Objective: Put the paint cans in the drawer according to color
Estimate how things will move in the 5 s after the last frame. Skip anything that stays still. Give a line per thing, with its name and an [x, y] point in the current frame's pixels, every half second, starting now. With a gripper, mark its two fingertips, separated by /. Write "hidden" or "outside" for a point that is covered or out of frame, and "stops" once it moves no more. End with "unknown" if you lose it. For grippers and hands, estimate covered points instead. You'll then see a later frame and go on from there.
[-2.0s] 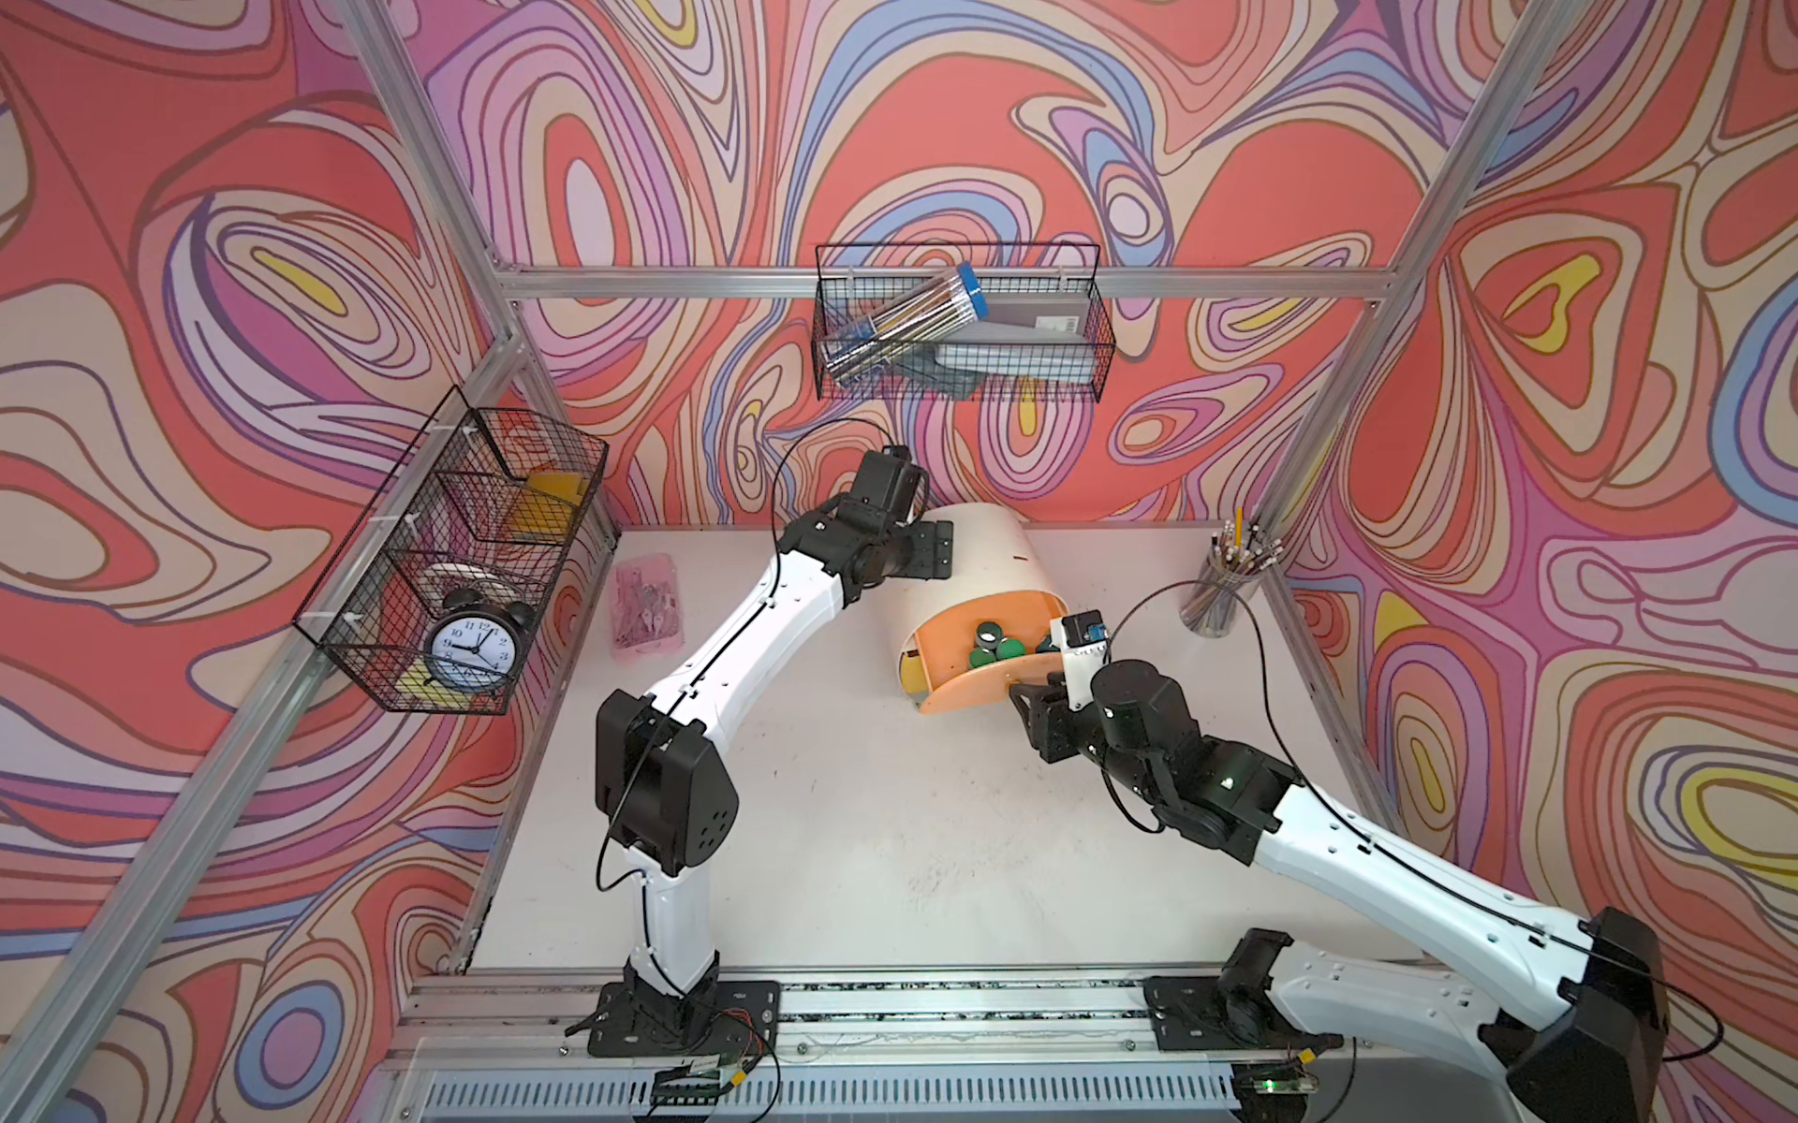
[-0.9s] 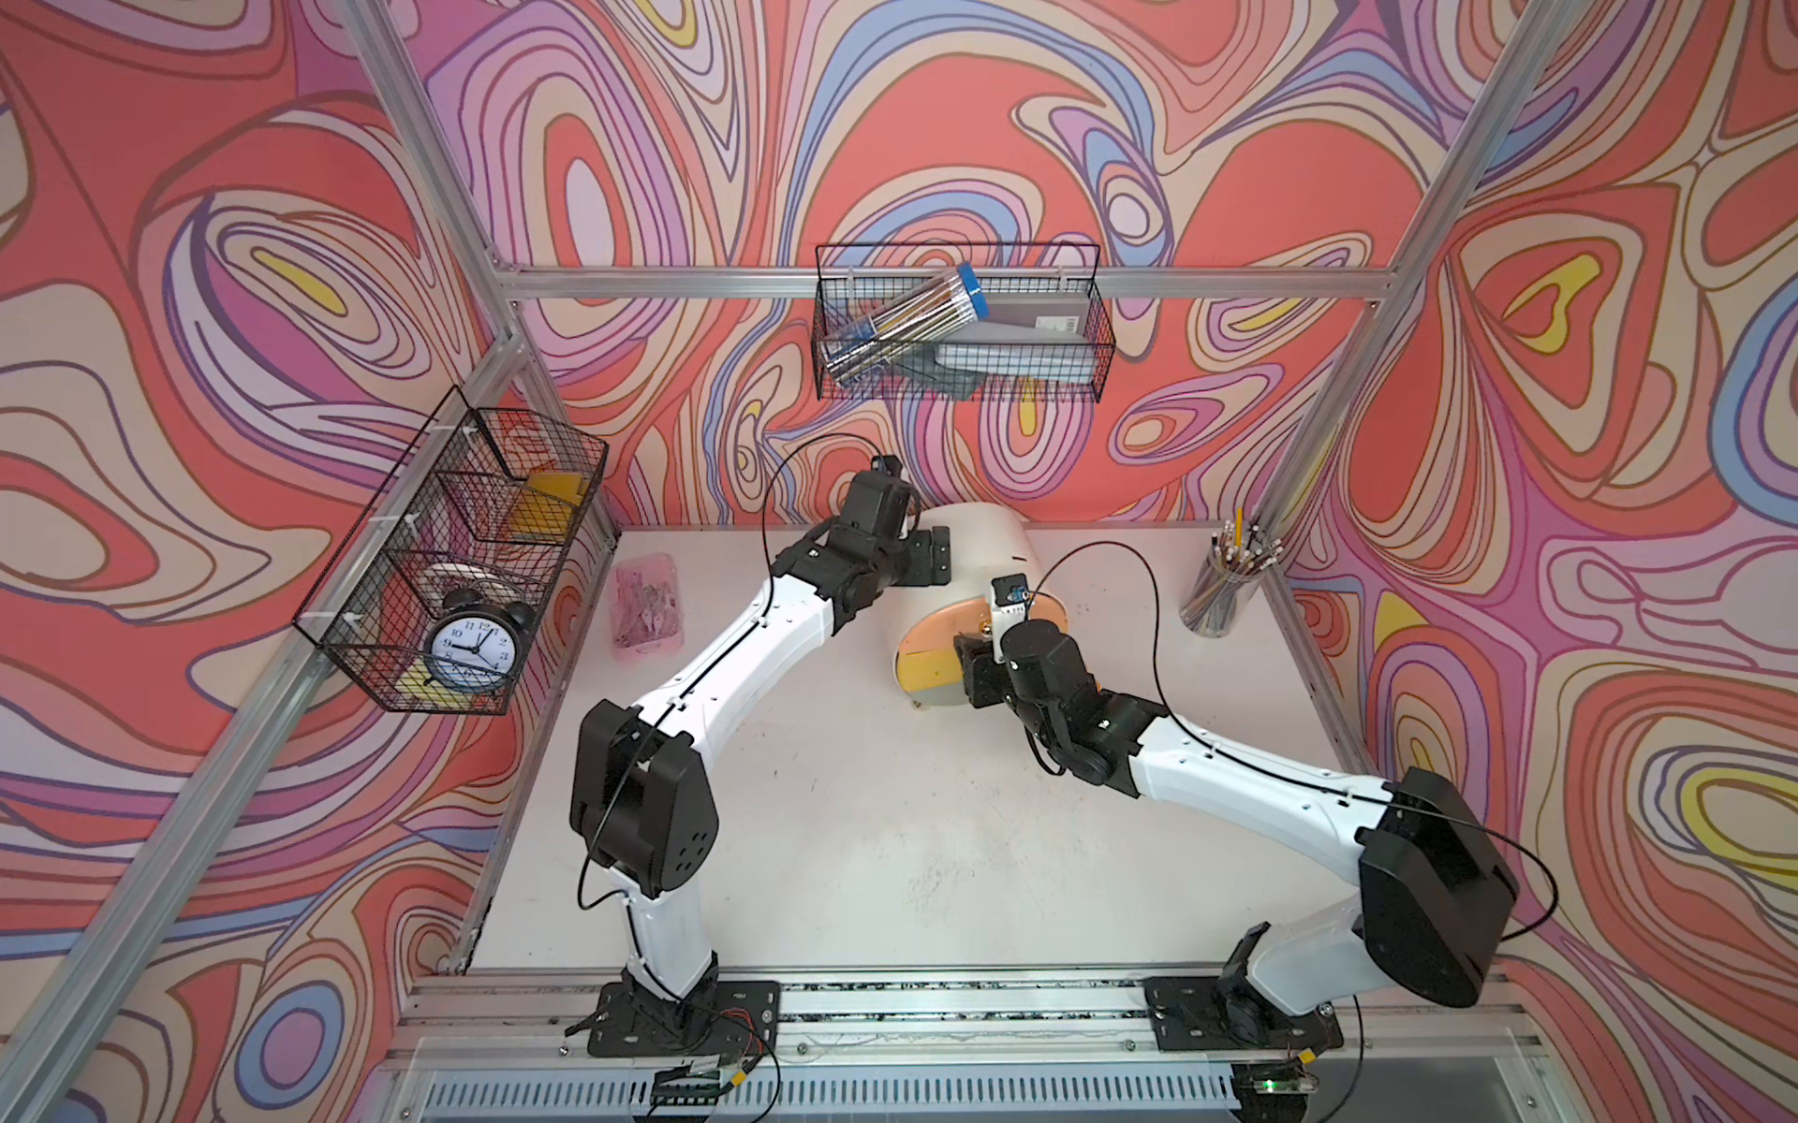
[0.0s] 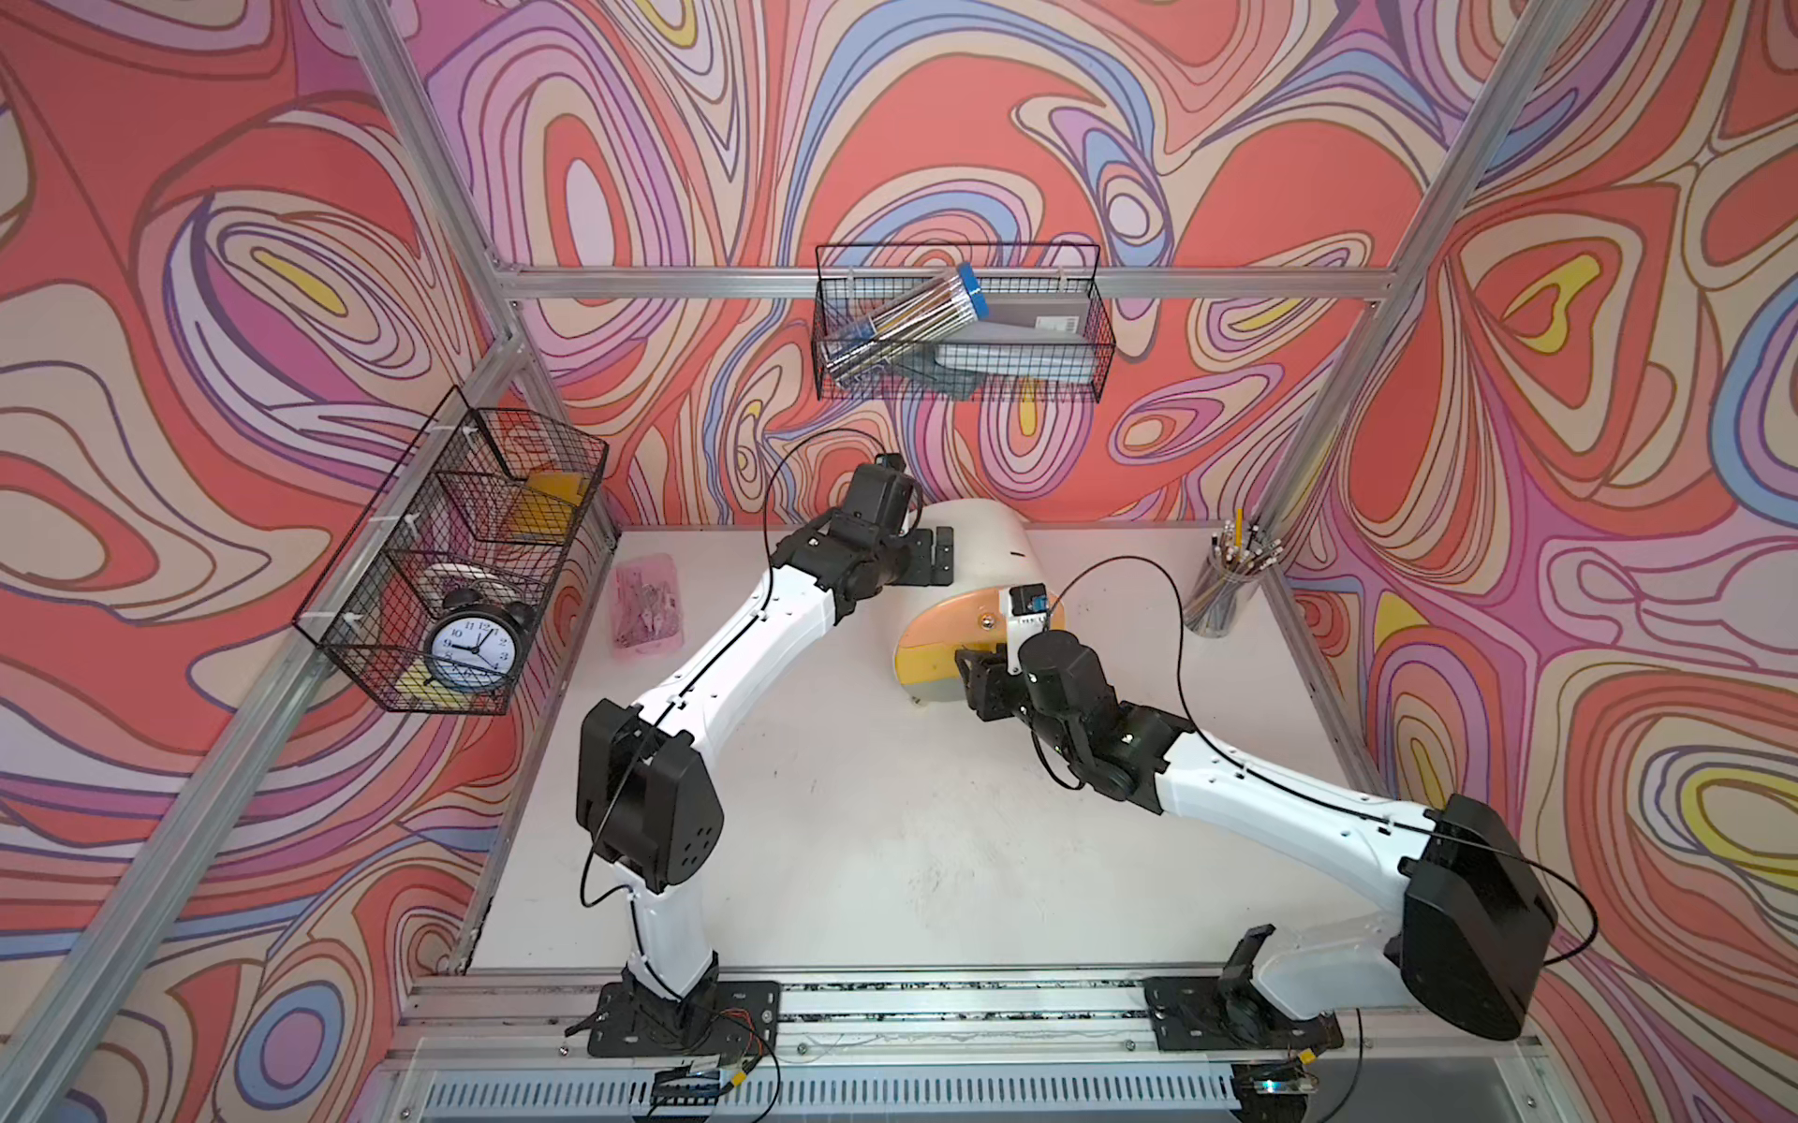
robot's right gripper: [959, 655]/[996, 649] [972, 666]/[1003, 662] [970, 656]/[991, 654] [971, 659]/[986, 658] [989, 669]/[997, 669] [981, 668]/[1003, 668] [983, 651]/[995, 658] [973, 649]/[984, 658] [977, 645]/[984, 652] [985, 664]/[992, 671] [985, 708]/[994, 715]

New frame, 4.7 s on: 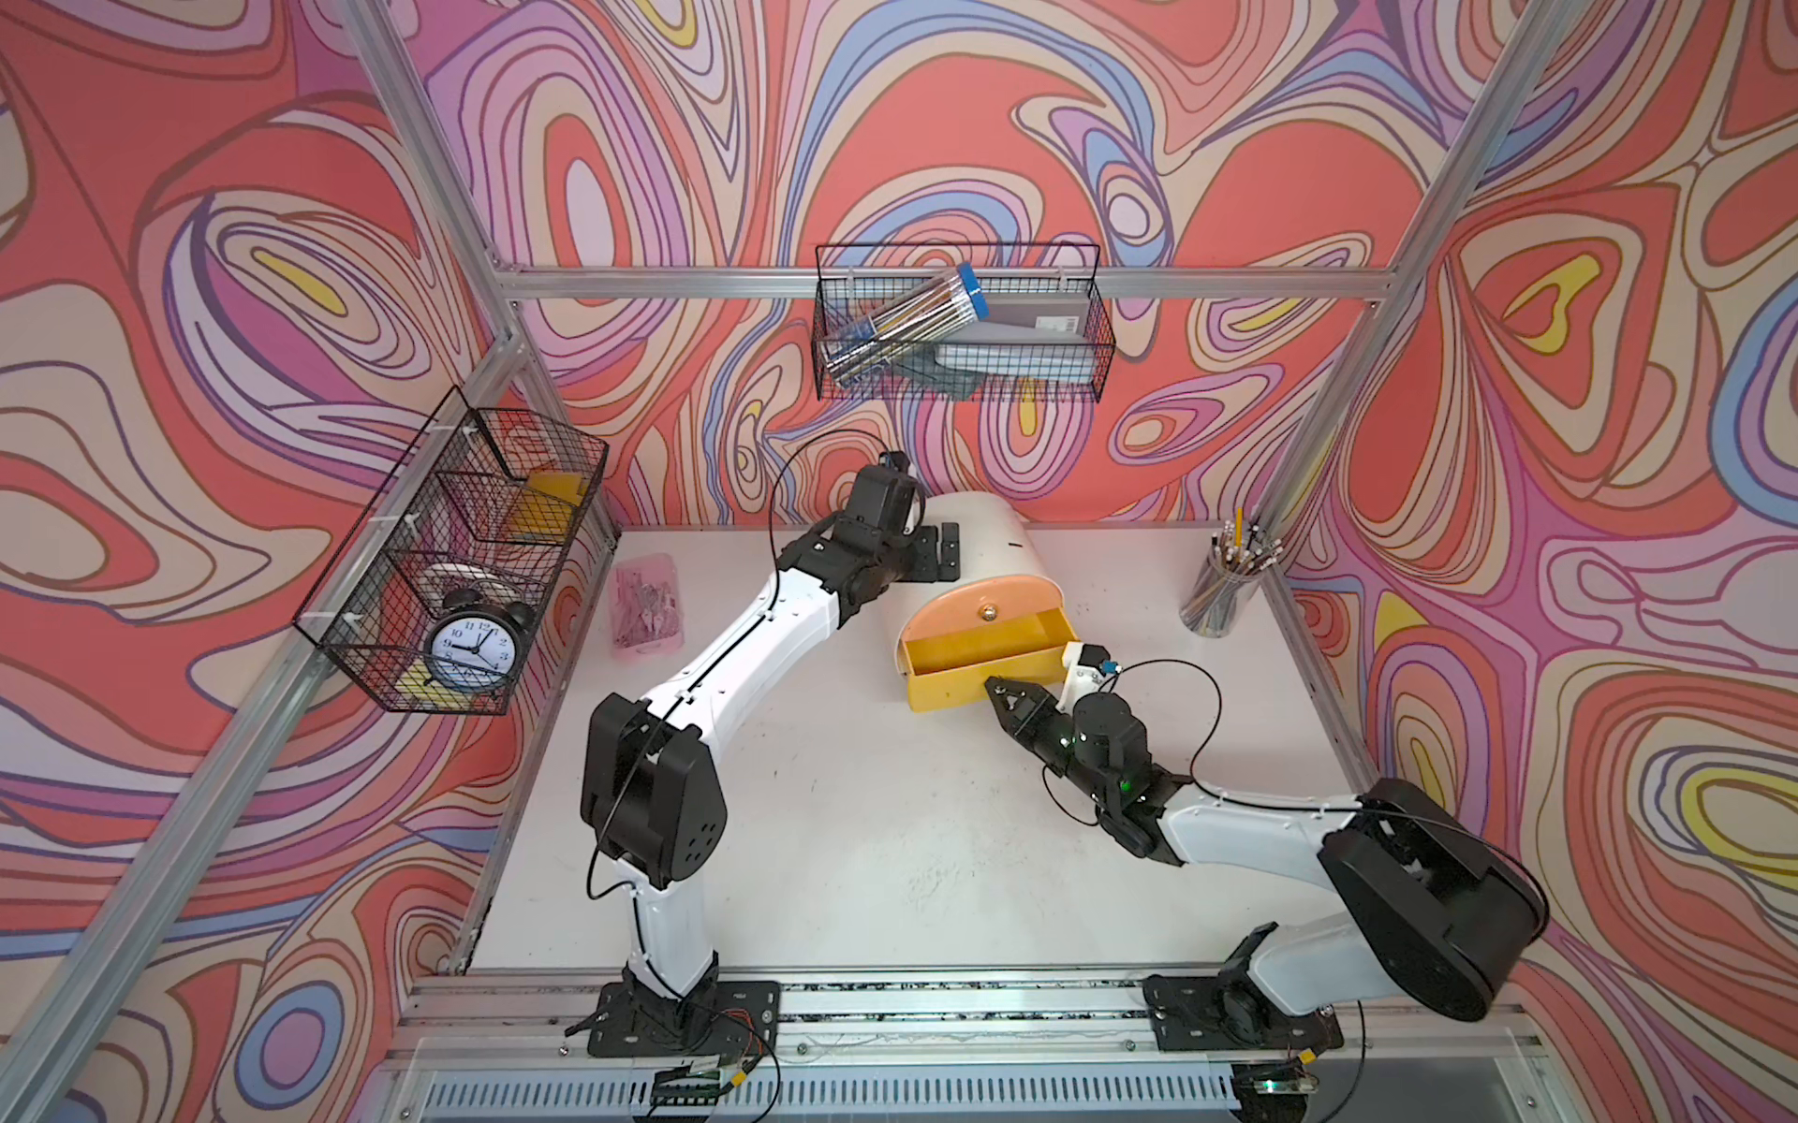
robot's left gripper: [889, 547]/[958, 548] [890, 548]/[958, 549] [890, 548]/[959, 548] [881, 550]/[951, 552] [842, 589]/[917, 593] [822, 634]/[896, 651] stops
robot's right gripper: [990, 683]/[998, 690] [979, 715]/[988, 721] [985, 730]/[995, 737] [978, 741]/[1010, 749] [1083, 701]/[1142, 706] [1127, 672]/[1169, 696] [1109, 702]/[1139, 732] [1110, 725]/[1124, 745] [1151, 678]/[1166, 698] [1007, 638]/[1029, 652] [964, 654]/[987, 666]

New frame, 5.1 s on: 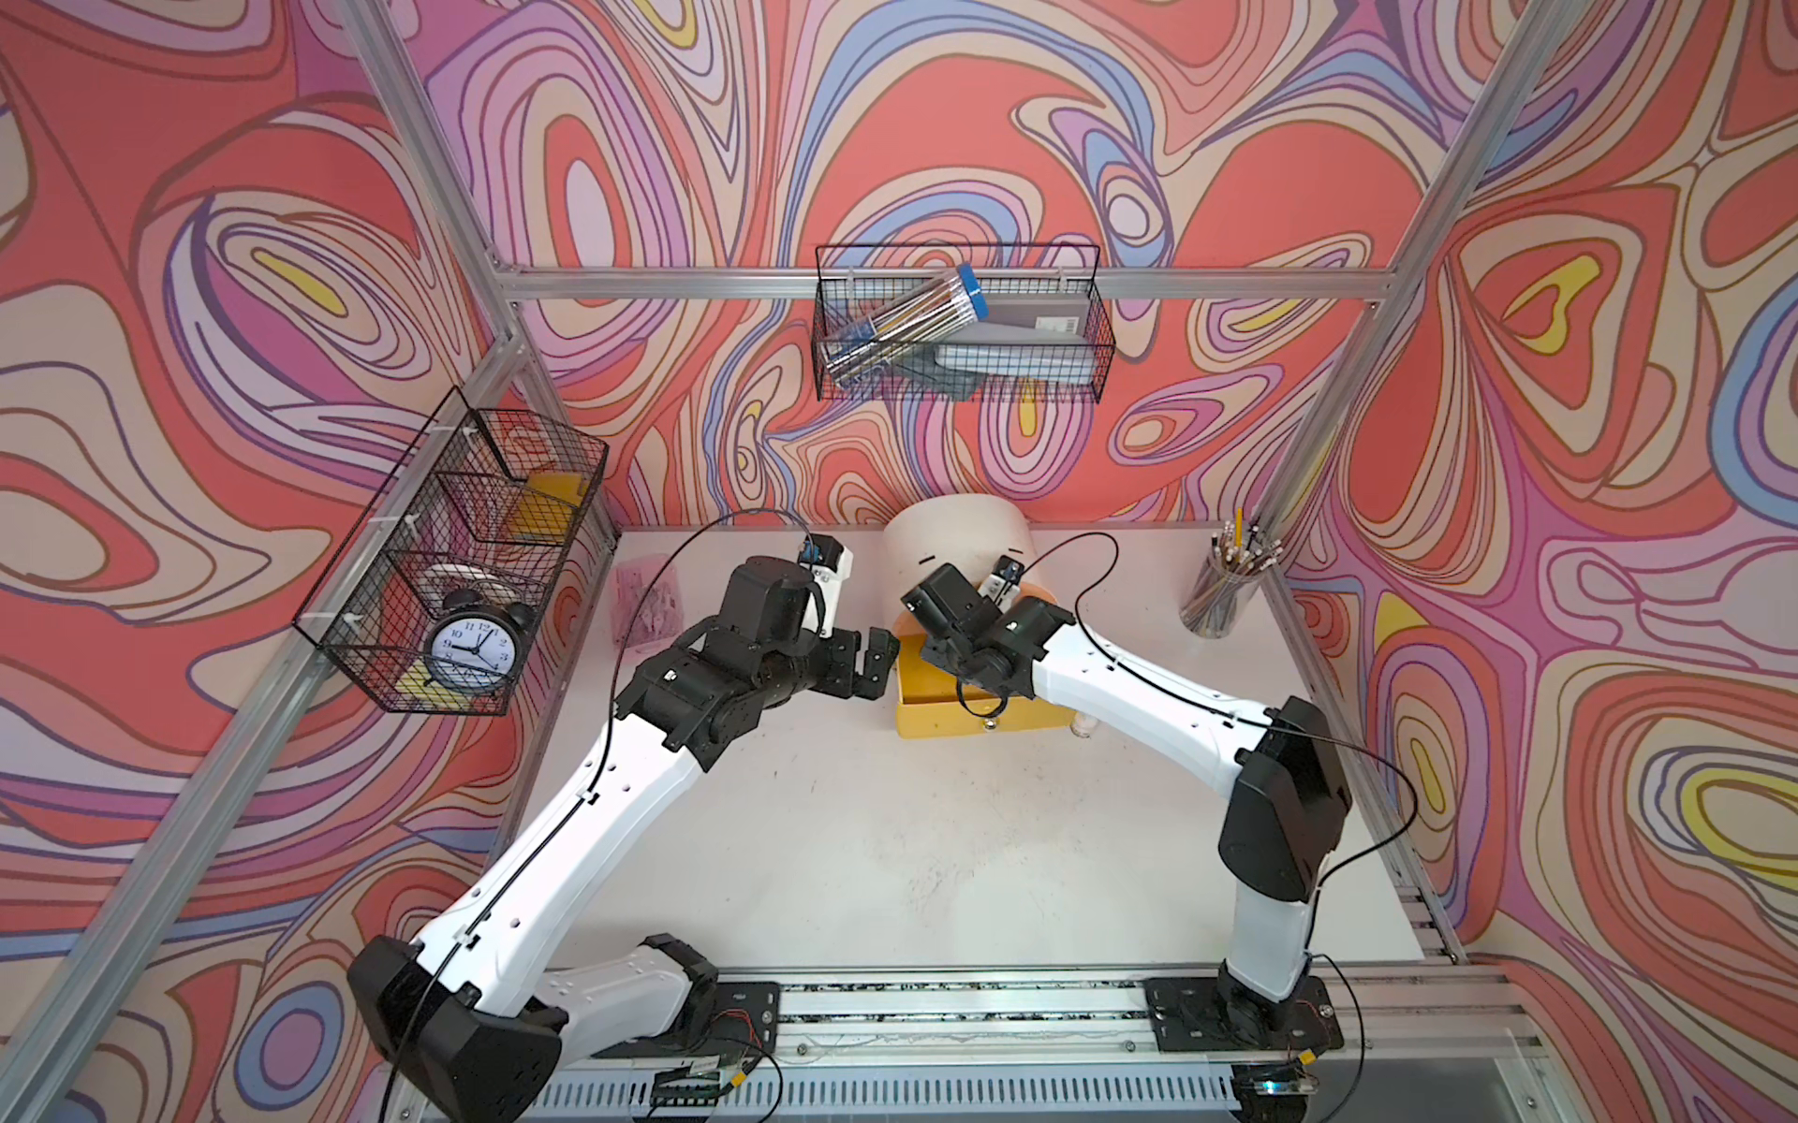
pale pink paint can: [1084, 724] [1084, 724] hidden [1084, 724] [1084, 724] [1082, 724] hidden hidden hidden [1011, 668] [1011, 668]
robot's left gripper: [822, 630]/[896, 646] [822, 630]/[896, 646] [818, 633]/[893, 648] [857, 638]/[923, 659] [921, 660]/[976, 703] [919, 661]/[977, 709] [878, 643]/[946, 682] [811, 624]/[888, 640] [811, 625]/[888, 639] [834, 645]/[909, 661] [910, 739]/[982, 757]
robot's right gripper: [946, 637]/[972, 650] [931, 631]/[961, 645] [1051, 633]/[1088, 644] [1107, 675]/[1146, 694] [1080, 701]/[1112, 722] [1075, 714]/[1100, 731] [1112, 686]/[1133, 700] [1027, 614]/[1052, 624] [992, 641]/[1027, 650] [984, 589]/[1034, 588] [942, 535]/[1006, 522]

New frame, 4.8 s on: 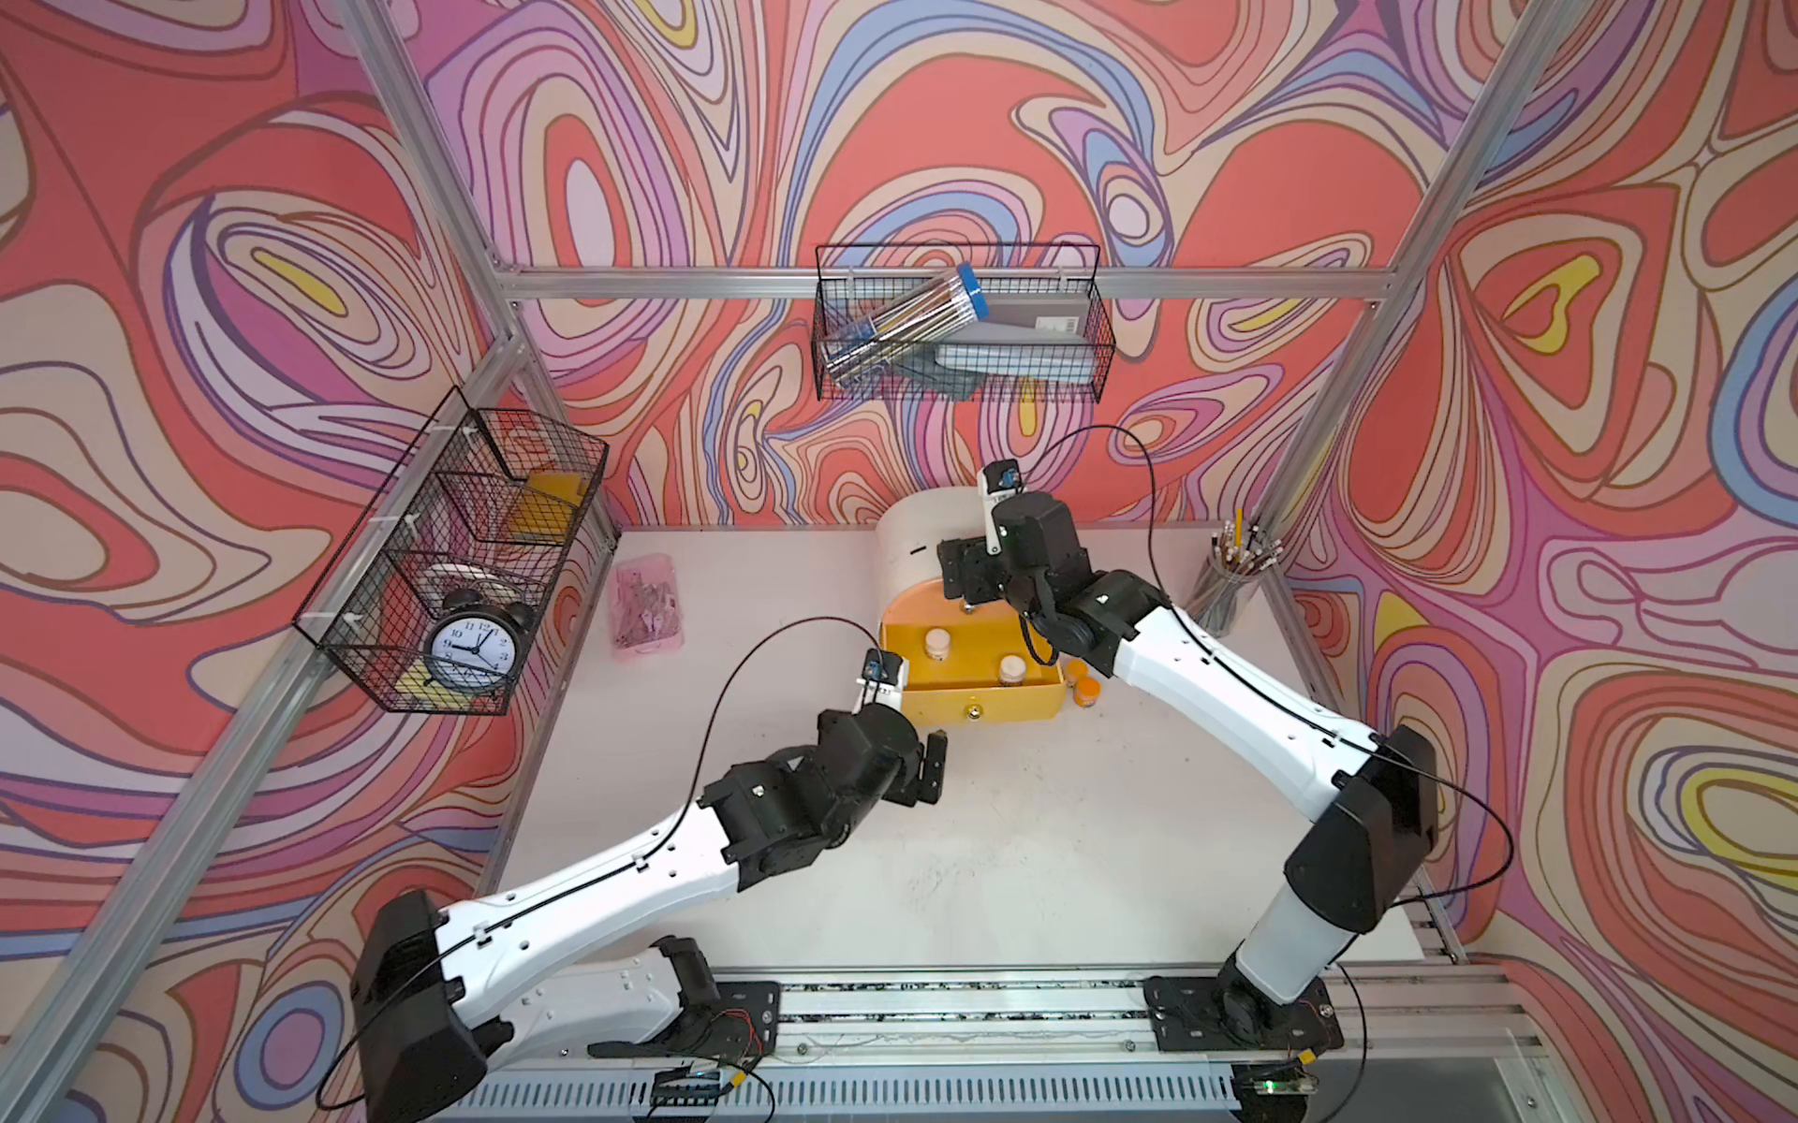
yellow drawer: [969, 671] [969, 671] [960, 666] [951, 640] [950, 632] stops
pale pink paint can: [938, 643] [938, 643] [931, 636] [925, 614] [924, 609] hidden hidden hidden hidden hidden hidden
pale pink paint can: [1011, 668] [1011, 668] [1002, 664] [993, 631] [994, 618] hidden hidden hidden hidden hidden hidden
robot's left gripper: [869, 716]/[942, 735] [931, 739]/[1006, 753] [926, 707]/[1001, 717] [929, 670]/[1000, 675] [943, 645]/[1011, 652] [945, 633]/[1012, 644] [920, 646]/[991, 654] [920, 688]/[976, 696] [924, 667]/[969, 676] [927, 665]/[963, 671] [933, 662]/[954, 665]

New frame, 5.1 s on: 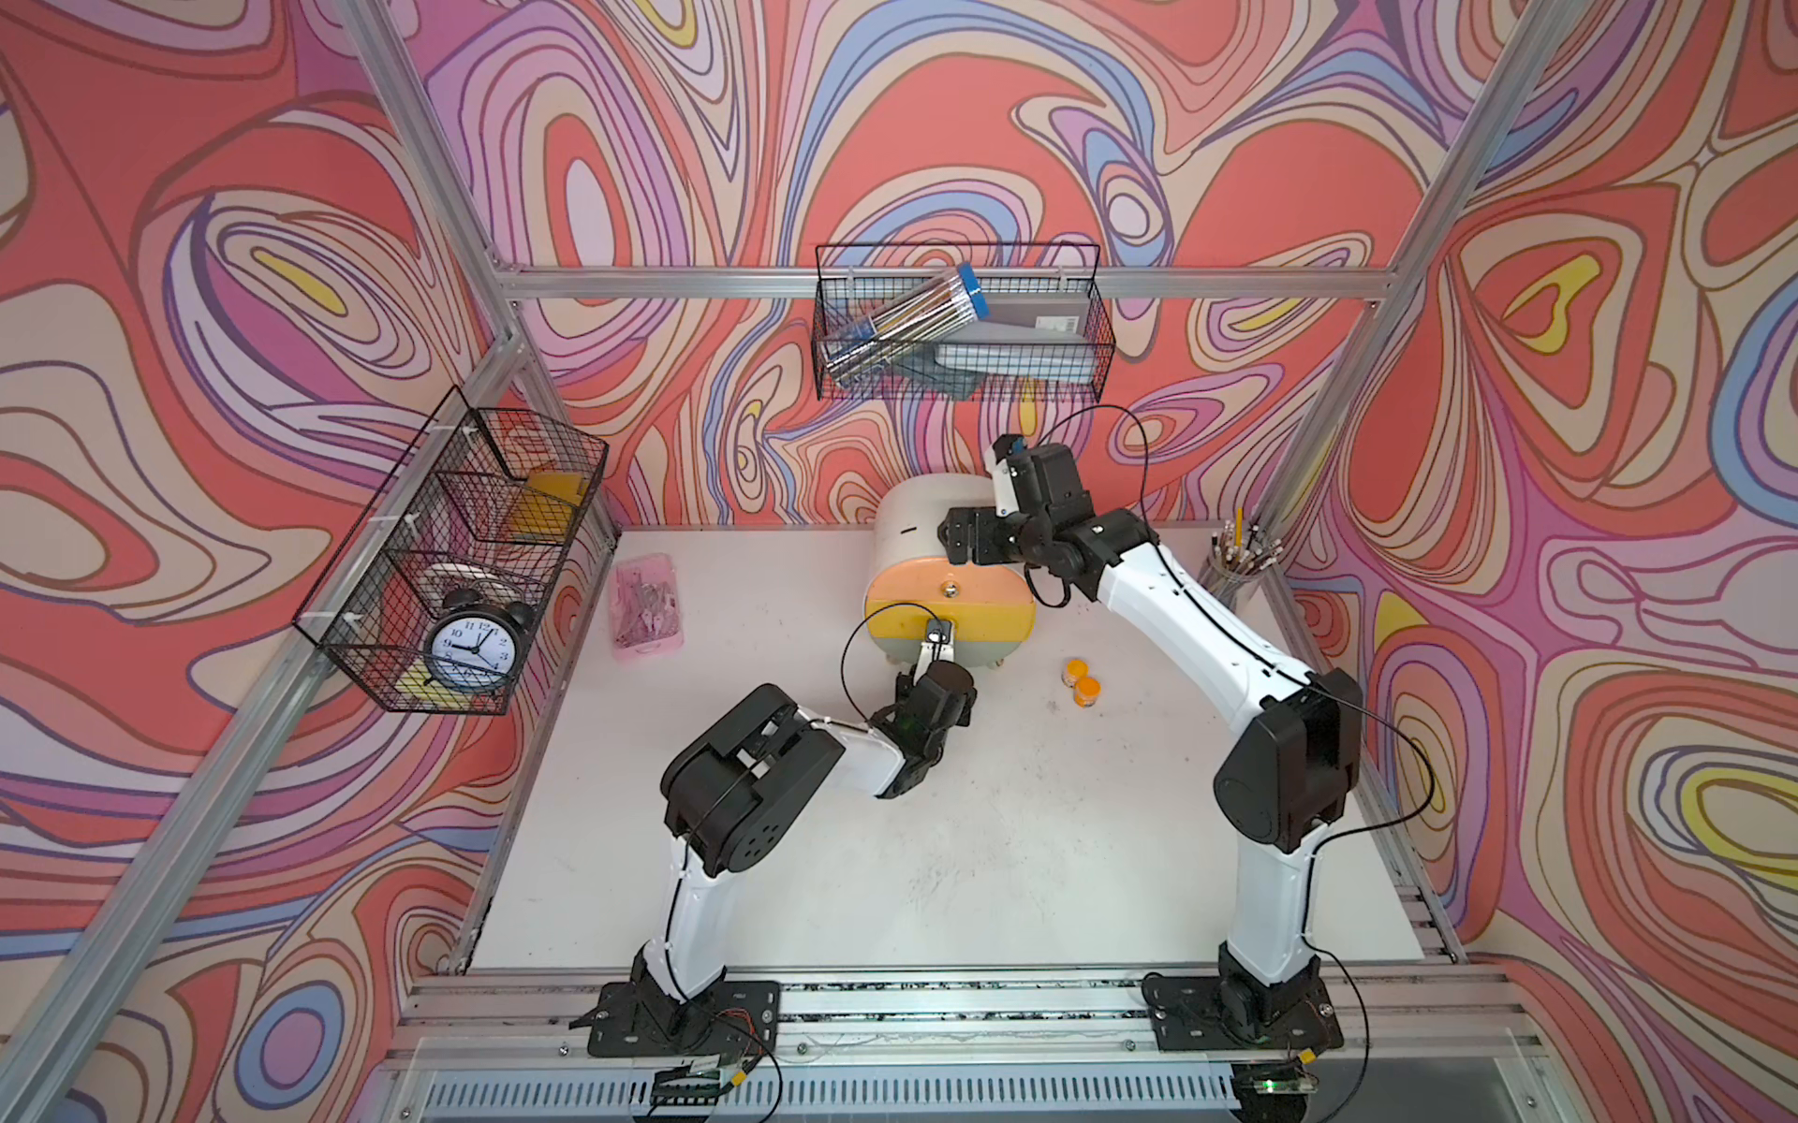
robot's left gripper: [935, 663]/[954, 665] [931, 666]/[942, 667] [929, 662]/[956, 662] [931, 661]/[951, 651] [935, 649]/[943, 642] [926, 663]/[934, 656] [919, 714]/[927, 707] [905, 743]/[945, 715] [887, 695]/[954, 697] [895, 687]/[959, 735] [891, 690]/[955, 739]
robot's right gripper: [942, 533]/[1006, 530] [941, 531]/[1004, 527] [941, 531]/[1004, 528] [941, 531]/[1003, 528] [940, 531]/[1003, 528] [938, 533]/[1001, 529] [937, 533]/[1000, 530] [970, 555]/[1037, 552] [1071, 670]/[1139, 676] [1072, 700]/[1118, 704] [1078, 694]/[1098, 695]

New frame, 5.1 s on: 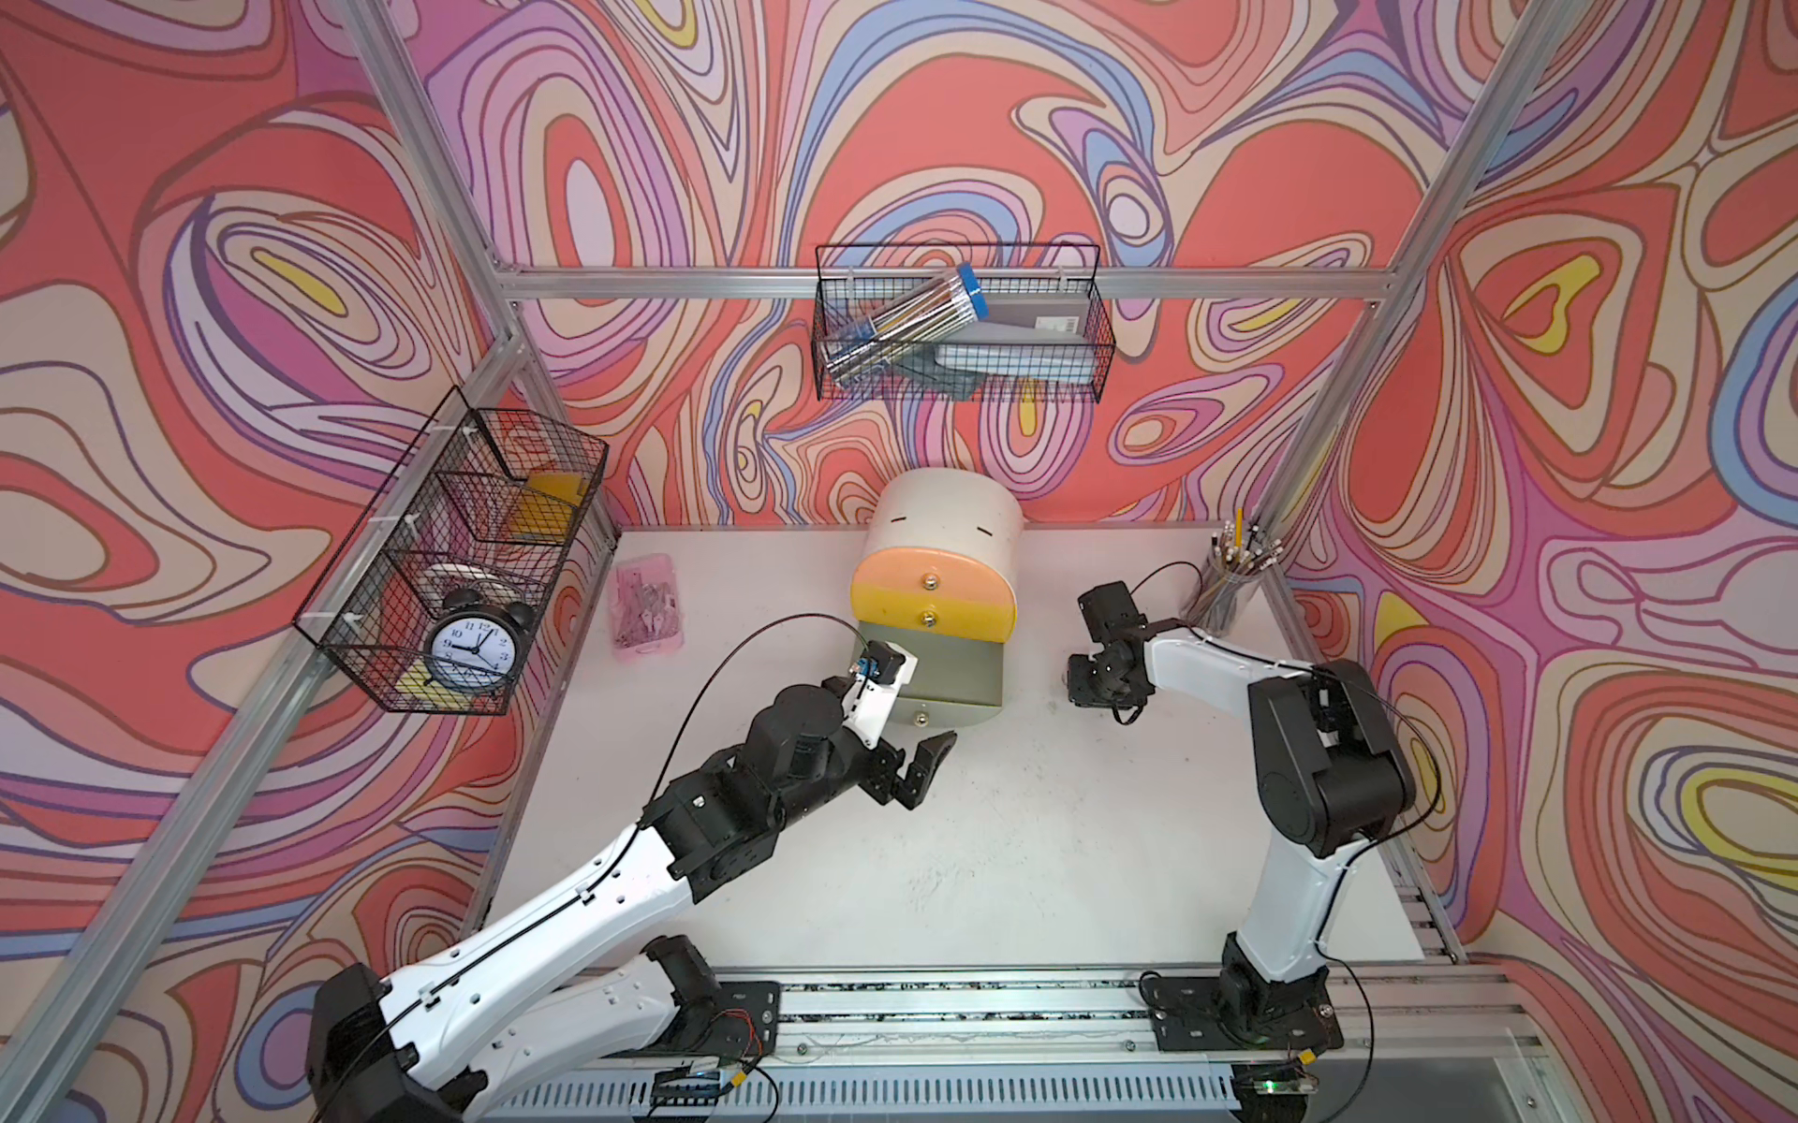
robot's left gripper: [888, 689]/[953, 737] [846, 682]/[920, 716] [838, 687]/[912, 717] [840, 692]/[913, 722] [850, 695]/[922, 727] [841, 690]/[914, 720] [817, 690]/[894, 705] [845, 741]/[900, 747] [892, 715]/[945, 724] [904, 693]/[957, 704] [919, 630]/[972, 643]
robot's right gripper: [1080, 692]/[1101, 694] [998, 650]/[1022, 648] [934, 684]/[968, 680] [1053, 633]/[1102, 639] [1060, 670]/[1097, 673] [1058, 658]/[1080, 659] [923, 651]/[946, 647] [928, 627]/[979, 621] [1010, 525]/[1057, 532] [938, 487]/[1000, 489] [933, 499]/[997, 500]

